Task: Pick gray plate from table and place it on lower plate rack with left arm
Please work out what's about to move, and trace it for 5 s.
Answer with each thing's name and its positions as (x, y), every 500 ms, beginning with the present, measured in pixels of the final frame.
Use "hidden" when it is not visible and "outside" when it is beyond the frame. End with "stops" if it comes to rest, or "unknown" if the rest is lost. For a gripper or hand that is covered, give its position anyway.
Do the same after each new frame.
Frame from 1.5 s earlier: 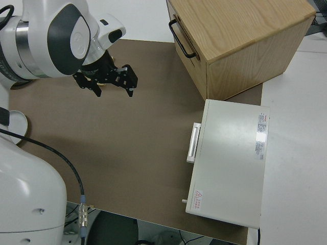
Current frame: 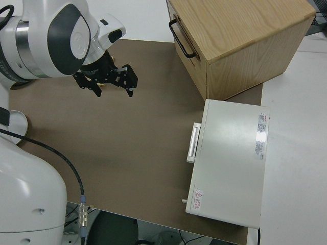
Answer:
gray plate: (8, 129) (8, 129) (8, 129) (8, 129) (6, 123) (3, 116) (1, 110) hidden hidden hidden hidden

